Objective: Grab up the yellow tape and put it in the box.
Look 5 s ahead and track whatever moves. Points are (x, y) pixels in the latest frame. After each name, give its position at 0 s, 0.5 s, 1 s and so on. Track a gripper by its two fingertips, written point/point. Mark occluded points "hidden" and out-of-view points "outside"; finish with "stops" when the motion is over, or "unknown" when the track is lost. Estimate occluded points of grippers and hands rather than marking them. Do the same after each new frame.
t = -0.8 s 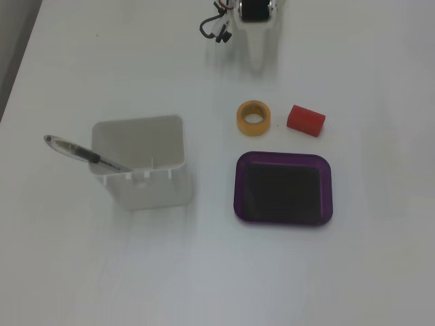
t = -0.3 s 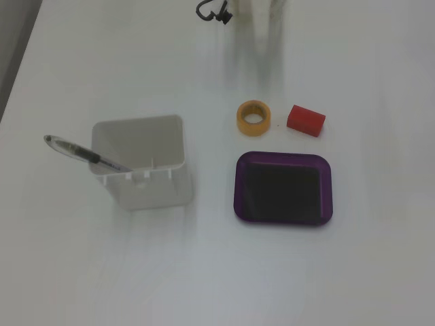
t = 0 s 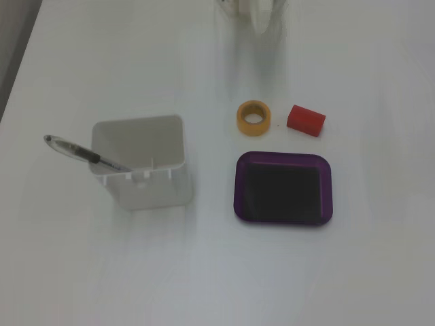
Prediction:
yellow tape roll: (254, 118) (254, 118) (254, 118) (254, 118) (270, 104) (296, 92) (281, 165) (270, 185) stops
gripper: (260, 39)/(262, 39) (261, 65)/(267, 76) (261, 93)/(267, 104) (249, 100)/(253, 112) (248, 96)/(249, 97) (293, 82)/(293, 82) (288, 161)/(288, 161) (267, 176)/(267, 176) (268, 154)/(273, 168) (271, 12)/(277, 14) (262, 13)/(266, 13)

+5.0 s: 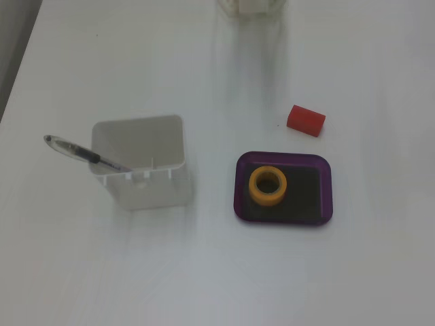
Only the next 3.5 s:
gripper: (262, 13)/(266, 13) (260, 66)/(263, 68) (260, 71)/(258, 75) (258, 71)/(258, 72) stops

